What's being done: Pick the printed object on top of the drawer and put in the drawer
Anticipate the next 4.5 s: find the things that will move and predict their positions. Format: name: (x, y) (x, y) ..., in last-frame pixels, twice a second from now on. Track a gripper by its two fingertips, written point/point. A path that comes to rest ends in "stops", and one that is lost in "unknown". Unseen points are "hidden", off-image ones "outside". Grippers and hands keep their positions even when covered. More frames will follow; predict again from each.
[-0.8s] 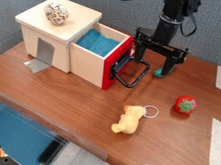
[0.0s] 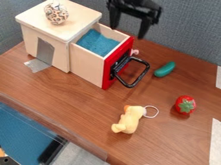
leopard print plush toy: (56, 14) (56, 14) (56, 14) (58, 14) (61, 16) (85, 22) (124, 32) (119, 39) (115, 41) (109, 42)
black robot gripper: (113, 29)/(140, 38) outside outside outside (47, 18)/(63, 20) (75, 22)/(86, 25) (115, 29)/(124, 33) (108, 37)/(117, 41) (103, 39)/(115, 43) (93, 36)/(112, 42)

